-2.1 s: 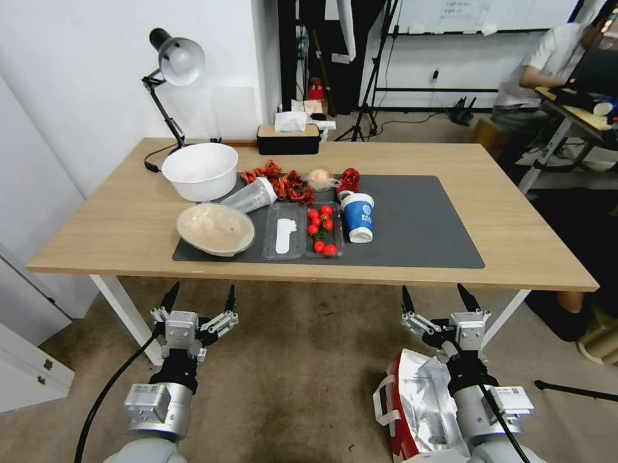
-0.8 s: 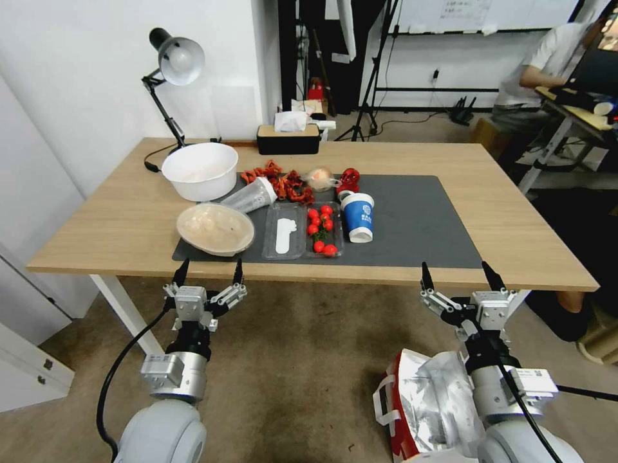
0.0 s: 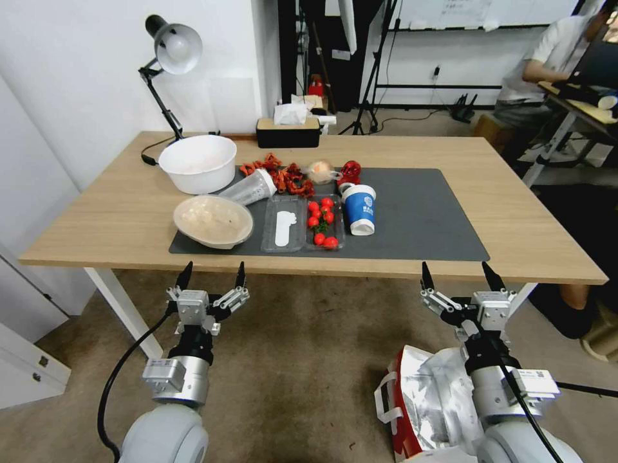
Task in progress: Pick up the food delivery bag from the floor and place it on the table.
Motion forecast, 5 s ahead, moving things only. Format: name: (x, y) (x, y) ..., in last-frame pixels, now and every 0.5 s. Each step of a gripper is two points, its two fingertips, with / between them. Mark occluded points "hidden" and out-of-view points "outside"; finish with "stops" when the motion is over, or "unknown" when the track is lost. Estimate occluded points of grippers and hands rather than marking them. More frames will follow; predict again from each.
red and white delivery bag: (439, 413) (441, 410) (444, 407) (446, 405) (449, 402) (451, 400) (453, 397) (456, 395) (459, 393) (462, 391) (466, 388)
robot's left gripper: (194, 262)/(243, 262) (196, 263)/(245, 264) (198, 263)/(246, 265) (200, 264)/(248, 266) (199, 264)/(247, 267) (199, 266)/(247, 269) (199, 267)/(248, 270) stops

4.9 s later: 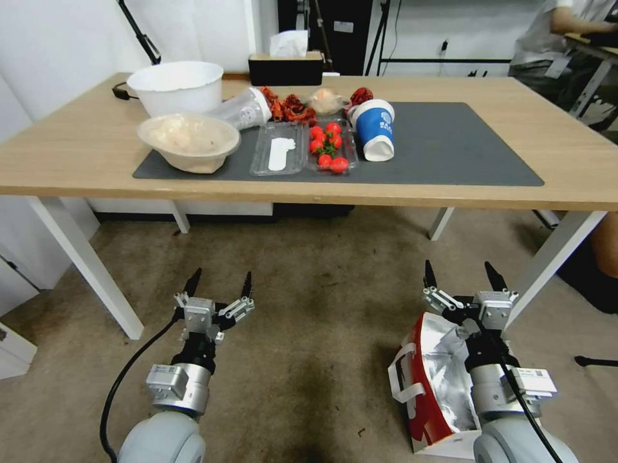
red and white delivery bag: (464, 389) (468, 386) (472, 383) (476, 380) (479, 377) (483, 374) (488, 370) stops
robot's right gripper: (486, 264)/(428, 262) (486, 263)/(429, 261) (487, 263)/(429, 262) (488, 262)/(430, 261) (487, 264)/(430, 263) (488, 263)/(430, 263) (490, 262)/(432, 261) (496, 263)/(436, 262) (524, 273)/(460, 274) (584, 293)/(515, 292) (617, 316)/(547, 312)

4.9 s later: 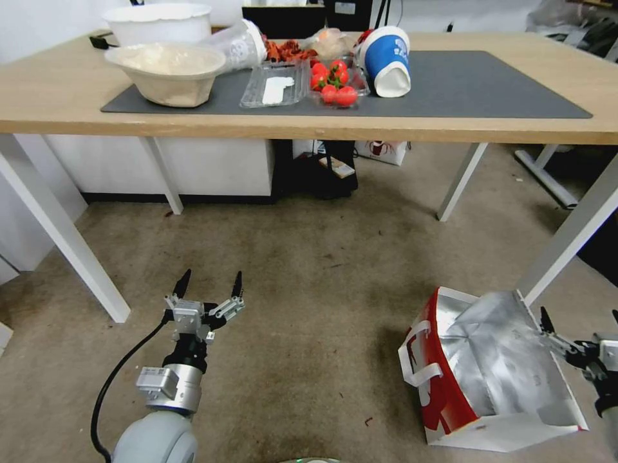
red and white delivery bag: (488, 370) (488, 370) (488, 370) (488, 370) (488, 370) (492, 369) (468, 353) (434, 346) (415, 348) (403, 352) (385, 355)
robot's right gripper: (614, 312)/(543, 309) outside/(559, 326) (612, 353)/(548, 346) (586, 367)/(534, 361) (557, 372)/(536, 370) (550, 373)/(550, 372) (529, 337)/(529, 337) (484, 295)/(484, 295) (446, 272)/(446, 272) (444, 259)/(444, 259) (431, 250)/(431, 250)

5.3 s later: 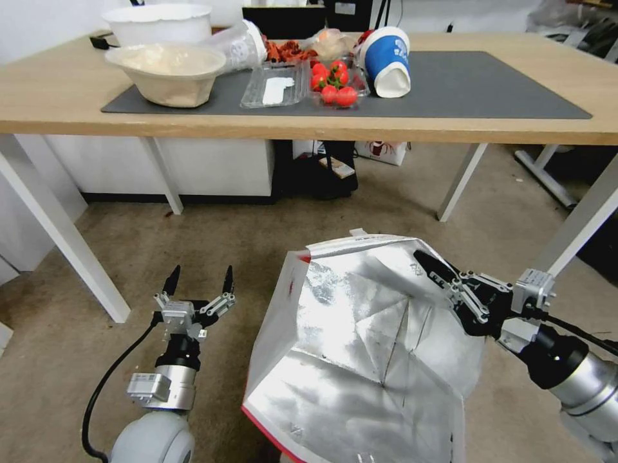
red and white delivery bag: (365, 357) (369, 362) (370, 364) (368, 364) (364, 366) (359, 367) (349, 369) (345, 371) stops
robot's right gripper: (419, 255)/(419, 255) (416, 260)/(416, 260) (417, 259)/(417, 259) (418, 260)/(418, 260) (417, 262)/(417, 263) (413, 263)/(413, 263) (404, 262)/(403, 262) stops

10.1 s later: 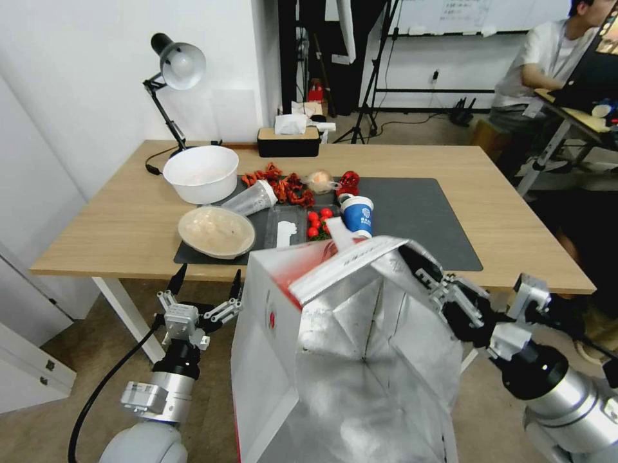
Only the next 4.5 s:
red and white delivery bag: (346, 362) (407, 289) (459, 226) (474, 200) (489, 190) (492, 187) (489, 183) (488, 185) (495, 188) (505, 193)
robot's left gripper: (189, 264)/(240, 270) (200, 264)/(251, 272) (206, 265)/(256, 275) (211, 269)/(261, 280) (215, 274)/(265, 284) (216, 275)/(265, 286) (221, 277)/(269, 289) (223, 279)/(271, 292) stops
robot's right gripper: (408, 246)/(408, 246) (509, 173)/(509, 173) (571, 129)/(570, 129) (584, 117)/(584, 116) (592, 131)/(592, 130) (581, 155)/(581, 155) (572, 169)/(572, 169) (552, 176)/(552, 175) (571, 174)/(561, 160) (588, 173)/(565, 144)

